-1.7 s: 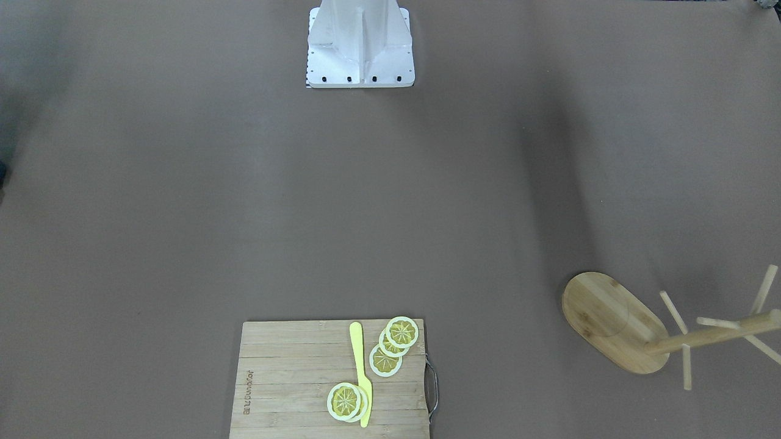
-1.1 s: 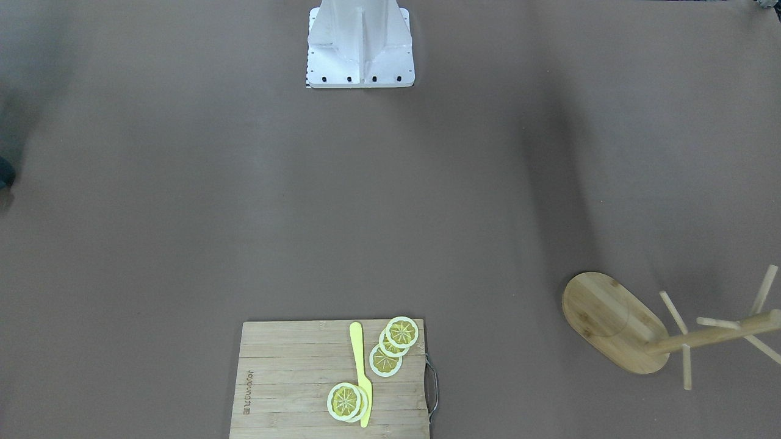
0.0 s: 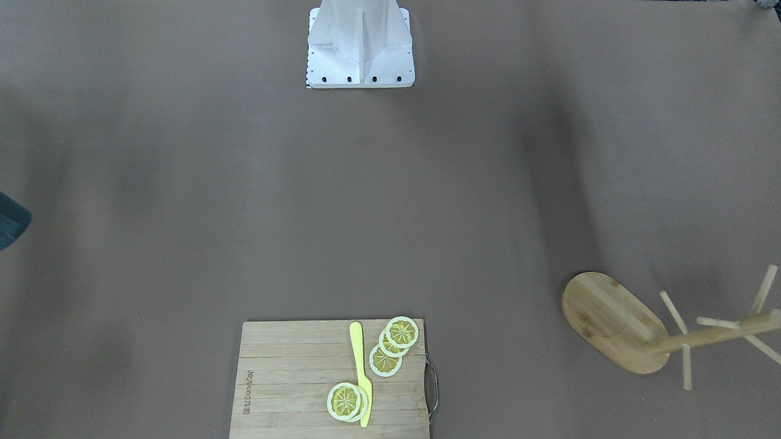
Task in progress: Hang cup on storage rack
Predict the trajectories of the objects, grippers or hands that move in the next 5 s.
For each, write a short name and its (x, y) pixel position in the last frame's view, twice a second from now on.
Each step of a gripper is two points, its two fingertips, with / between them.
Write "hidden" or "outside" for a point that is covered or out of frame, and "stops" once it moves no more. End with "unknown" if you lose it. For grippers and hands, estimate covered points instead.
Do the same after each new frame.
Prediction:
blue mug: (6, 220) (176, 226) (286, 208) (346, 201) (352, 207) (357, 213) (363, 220) (367, 224) stops
robot's left gripper: outside outside outside (768, 178)/(721, 165) (663, 184)/(617, 169) (617, 181)/(572, 166) (597, 181)/(552, 166) (503, 191)/(460, 170) (457, 200)/(421, 173) (426, 201)/(394, 174) (404, 211)/(372, 185)
robot's right gripper: outside (126, 231)/(123, 233) (287, 210)/(285, 211) (327, 206)/(326, 207) (334, 211)/(332, 212) (343, 219)/(341, 220) (364, 213)/(346, 230) (346, 217)/(304, 250) (251, 249)/(200, 279) (169, 266)/(115, 289) (130, 269)/(75, 292)

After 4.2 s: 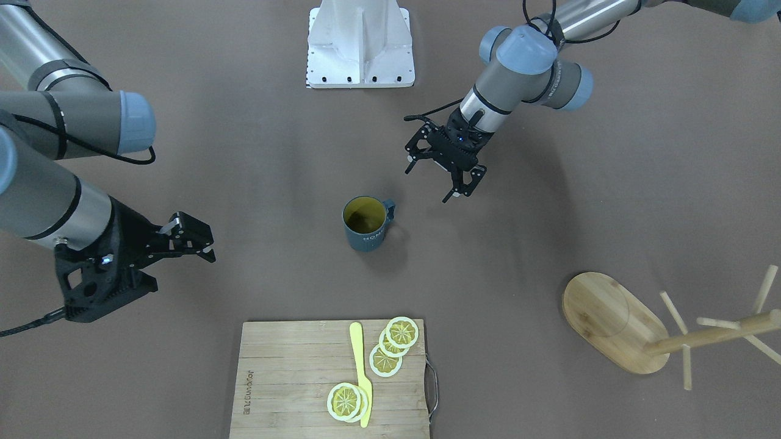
blue mug: (367, 224) (367, 224) (367, 224) (375, 223) (392, 221) (409, 219) (448, 219) (522, 222) (596, 224) (629, 247) (641, 271)
robot's left gripper: (442, 200)/(409, 173) (413, 204)/(382, 177) (401, 213)/(371, 188) (390, 211)/(378, 201) (389, 215)/(381, 209) (407, 211)/(398, 204) (469, 196)/(463, 188) (552, 193)/(549, 184) (588, 198)/(590, 189) (611, 210)/(619, 203) (619, 239)/(627, 234)
robot's right gripper: (213, 259)/(160, 285) (143, 269)/(89, 291) (130, 269)/(75, 291) (136, 270)/(82, 292) (133, 269)/(79, 290) (113, 266)/(57, 288) (110, 262)/(53, 285) (112, 260)/(54, 284) (117, 256)/(59, 281) stops

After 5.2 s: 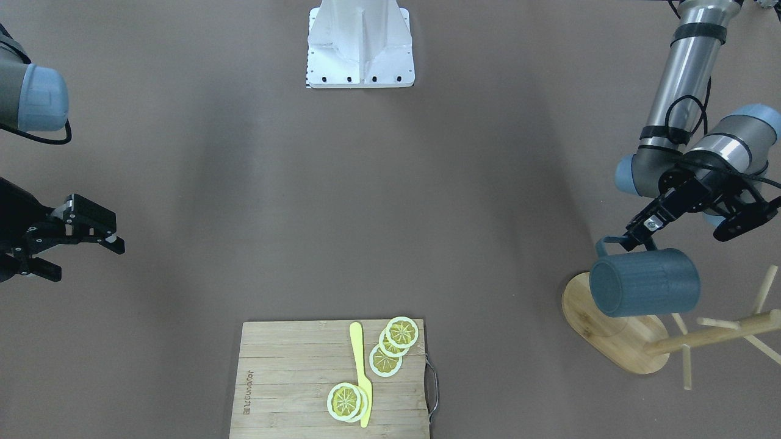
blue mug: (644, 280) (657, 289) (670, 297) (678, 304) (685, 312) (693, 318) (703, 315) (713, 313) (711, 312) (704, 312) (696, 312)
robot's left gripper: (621, 246)/(629, 241) (629, 256)/(637, 252) (644, 262)/(652, 257) (639, 278)/(647, 274) (655, 283)/(663, 280) (666, 283)/(673, 280) (678, 279)/(689, 278) (691, 273)/(705, 272) (667, 273)/(680, 273) (658, 269)/(671, 269) (672, 273)/(687, 272)

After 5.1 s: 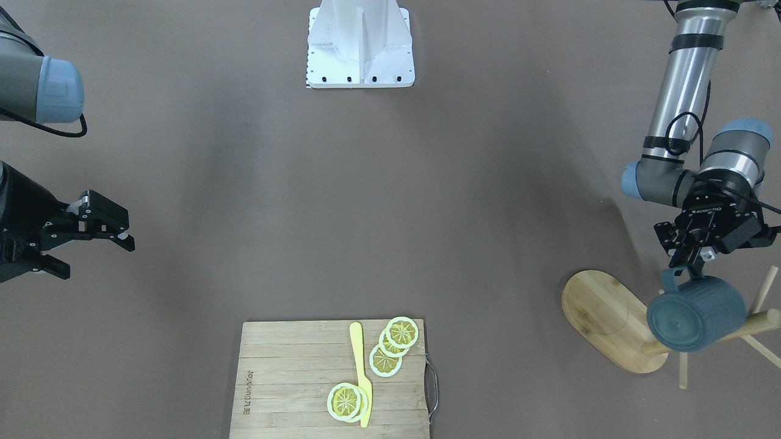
blue mug: (696, 312) (706, 317) (708, 317) (707, 318) (703, 325) (698, 331) (696, 330) stops
robot's left gripper: (673, 273)/(688, 273) (685, 277)/(701, 277) (686, 278)/(702, 278) (686, 278)/(701, 278) (683, 278)/(706, 278) (673, 276)/(722, 275) (672, 273)/(727, 272) (677, 247)/(743, 243) (683, 218)/(760, 210) (686, 186)/(769, 173) (711, 156)/outside
robot's right gripper: (132, 247)/(72, 272) (133, 247)/(73, 272) (135, 246)/(75, 272) (135, 246)/(75, 272) (135, 245)/(75, 271) (136, 245)/(76, 271) (137, 245)/(78, 271) (137, 243)/(78, 269) (140, 240)/(81, 266) stops

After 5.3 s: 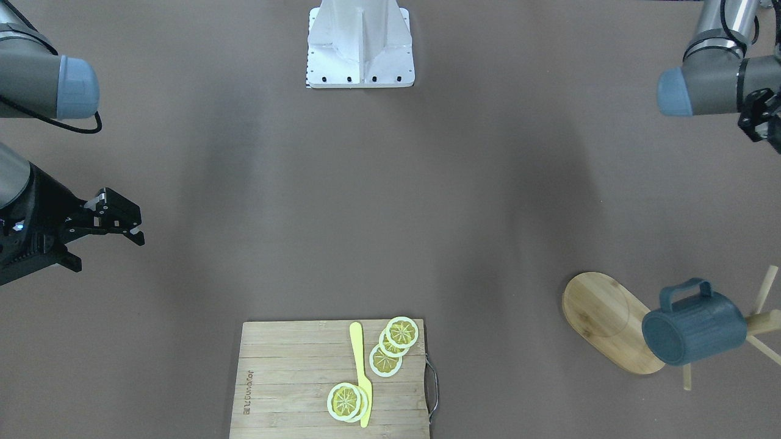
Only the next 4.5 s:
robot's right gripper: (141, 242)/(84, 265) (130, 244)/(72, 266) (53, 252)/outside outside outside outside outside stops

